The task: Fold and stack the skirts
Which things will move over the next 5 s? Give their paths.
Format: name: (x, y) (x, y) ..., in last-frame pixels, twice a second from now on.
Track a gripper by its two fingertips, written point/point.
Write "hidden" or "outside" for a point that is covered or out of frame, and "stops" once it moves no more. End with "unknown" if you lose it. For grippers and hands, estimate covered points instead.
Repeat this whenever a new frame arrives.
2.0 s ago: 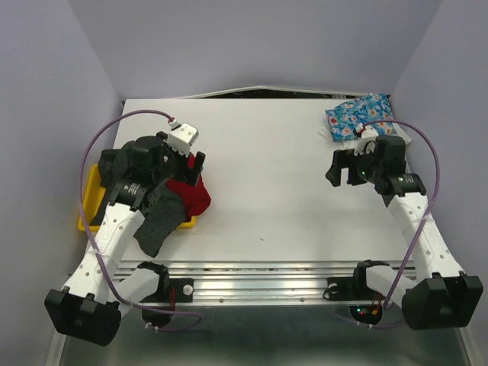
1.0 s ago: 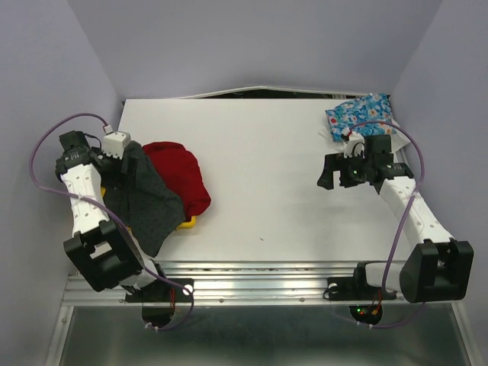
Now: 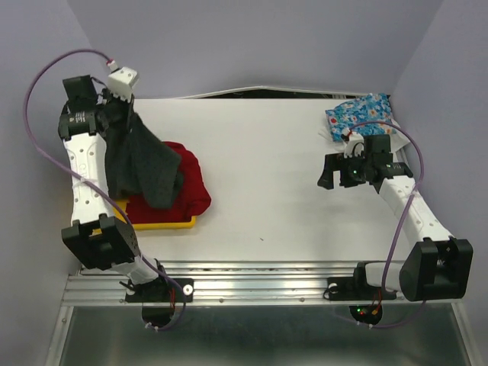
dark grey dotted skirt: (143, 162) (248, 156) (270, 177) (277, 195) (278, 205) (278, 206) (276, 203) (275, 201) (282, 189) (285, 181) (284, 181)
robot's left gripper: (137, 117)/(137, 117) (249, 137)/(249, 137) (246, 185)/(246, 185) (250, 192)/(250, 192) (246, 231)/(246, 231) (251, 236)/(251, 236) (253, 215)/(255, 226) (249, 133)/(260, 144) (226, 174)/(237, 183) (231, 204)/(236, 218) (238, 205)/(236, 221)
robot's right gripper: (319, 182)/(339, 179) (331, 175)/(353, 176) (328, 182)/(347, 181) (327, 185)/(346, 184) (324, 187)/(340, 186) (304, 192)/(316, 191) (305, 185)/(305, 185) (317, 177)/(317, 177) (326, 144)/(326, 144) (307, 132)/(309, 132) (314, 141)/(335, 136)

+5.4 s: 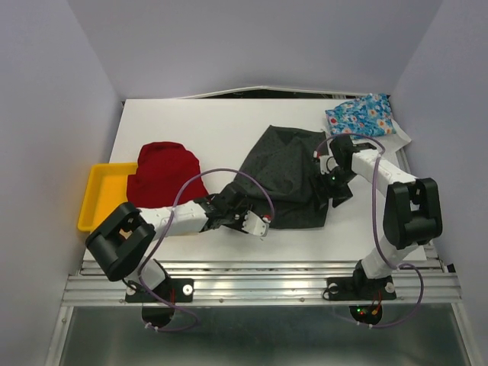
dark grey dotted skirt: (283, 181) (284, 181) (291, 171) (285, 193) stops
robot's left gripper: (241, 205)/(237, 217) (241, 211)/(241, 211) (239, 165)/(239, 165) (240, 181)/(240, 181) (251, 197)/(251, 197) (244, 189)/(249, 201) (236, 171)/(247, 184) (232, 167)/(244, 181) (232, 165)/(245, 177) (229, 163)/(243, 174) (226, 162)/(239, 173)
robot's right gripper: (316, 210)/(333, 206) (321, 213)/(321, 213) (348, 148)/(348, 148) (324, 180)/(325, 180) (320, 149)/(335, 148) (323, 166)/(334, 156) (325, 166)/(328, 152) (325, 171)/(324, 156) (325, 172)/(322, 159) (320, 177)/(316, 166) (316, 180)/(316, 180)

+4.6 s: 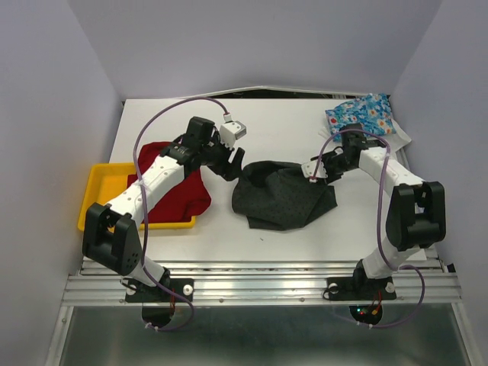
dark grey dotted skirt: (284, 195) (282, 196) (284, 190) (284, 190) (283, 190) (279, 189) (276, 189) (276, 190) (278, 188) (277, 184) (270, 163)
robot's left gripper: (229, 163)/(242, 174) (225, 162)/(237, 175) (253, 176)/(248, 194) (255, 177)/(249, 190) (243, 181)/(243, 181) (223, 193)/(223, 193) (220, 177)/(224, 203) (227, 198)/(229, 224) (234, 191)/(238, 212) (234, 179)/(235, 180) (216, 134)/(217, 135)
robot's right gripper: (319, 177)/(315, 166) (315, 177)/(315, 177) (311, 148)/(311, 148) (310, 153)/(310, 153) (322, 151)/(322, 151) (324, 153)/(324, 153) (326, 172)/(326, 172) (323, 170)/(323, 170) (323, 167)/(323, 167) (325, 165)/(325, 165) (334, 136)/(334, 136)

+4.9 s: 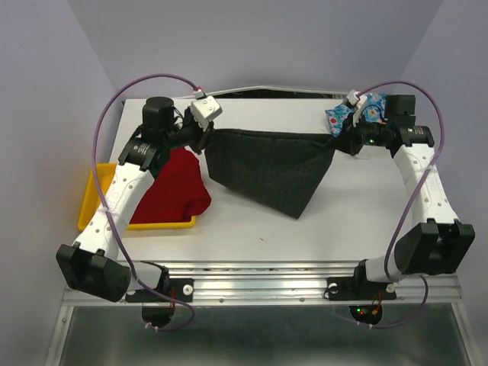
dark grey dotted skirt: (271, 165) (269, 155) (283, 166) (277, 183) (272, 190) (270, 191) (269, 194) (269, 193) (272, 188) (276, 188) (267, 196)
robot's left gripper: (217, 133)/(218, 134) (208, 126)/(209, 128) (202, 151)/(203, 153) (215, 154)/(216, 155) (211, 111)/(225, 118) (224, 148)/(230, 152) (234, 187)/(234, 187) (249, 151)/(250, 151) (248, 152)/(254, 157) (230, 184)/(237, 188) (238, 169)/(245, 173)
robot's right gripper: (331, 143)/(331, 143) (346, 120)/(346, 120) (369, 119)/(369, 119) (352, 129)/(352, 129) (331, 116)/(350, 112) (312, 158)/(319, 153) (329, 194)/(331, 192) (300, 236)/(301, 232) (301, 171)/(305, 167) (315, 168)/(318, 165) (320, 203)/(322, 199)

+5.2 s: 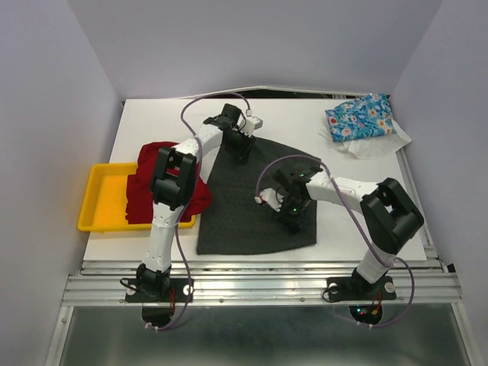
dark grey dotted skirt: (259, 200) (255, 201) (260, 206) (267, 213) (273, 221) (273, 221) (272, 215) (271, 201) (269, 187) (271, 181) (278, 197)
robot's left gripper: (242, 158)/(248, 162) (231, 173)/(237, 179) (231, 193)/(236, 199) (254, 223)/(254, 227) (251, 178)/(253, 188) (225, 144)/(230, 151) (223, 154)/(227, 161) (225, 158)/(225, 159) (218, 127)/(218, 127) (221, 137)/(221, 137) (231, 213)/(231, 213)
robot's right gripper: (293, 233)/(295, 228) (290, 203)/(293, 198) (311, 199)/(314, 196) (319, 203)/(322, 199) (311, 178)/(315, 171) (307, 168)/(313, 160) (311, 172)/(314, 167) (313, 171)/(313, 171) (312, 135)/(312, 135) (324, 142)/(324, 142) (326, 193)/(326, 193)

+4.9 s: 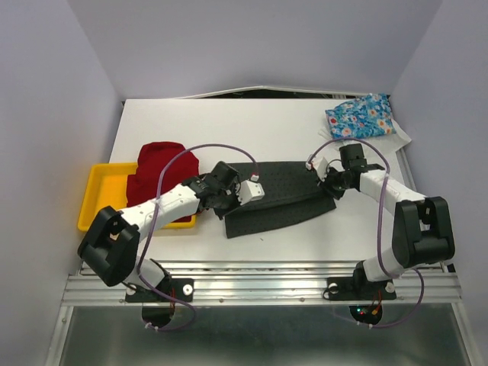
dark grey dotted skirt: (278, 197) (278, 196) (277, 201) (277, 202) (277, 202) (276, 195) (271, 189) (272, 191) (276, 198) (286, 206) (291, 210)
robot's left gripper: (230, 210)/(230, 210) (234, 203)/(234, 203) (235, 214)/(235, 214) (238, 218)/(241, 237) (241, 218)/(243, 222) (238, 186)/(240, 188) (235, 141)/(244, 151) (232, 180)/(235, 183) (230, 179)/(230, 179) (255, 176)/(255, 176) (252, 160)/(252, 160)
robot's right gripper: (326, 192)/(326, 192) (326, 182)/(326, 182) (329, 187)/(329, 187) (324, 199)/(333, 179) (311, 172)/(318, 163) (323, 199)/(327, 192) (293, 201)/(298, 191) (299, 196)/(305, 191) (303, 216)/(306, 214) (301, 183)/(303, 181) (281, 161)/(286, 160)

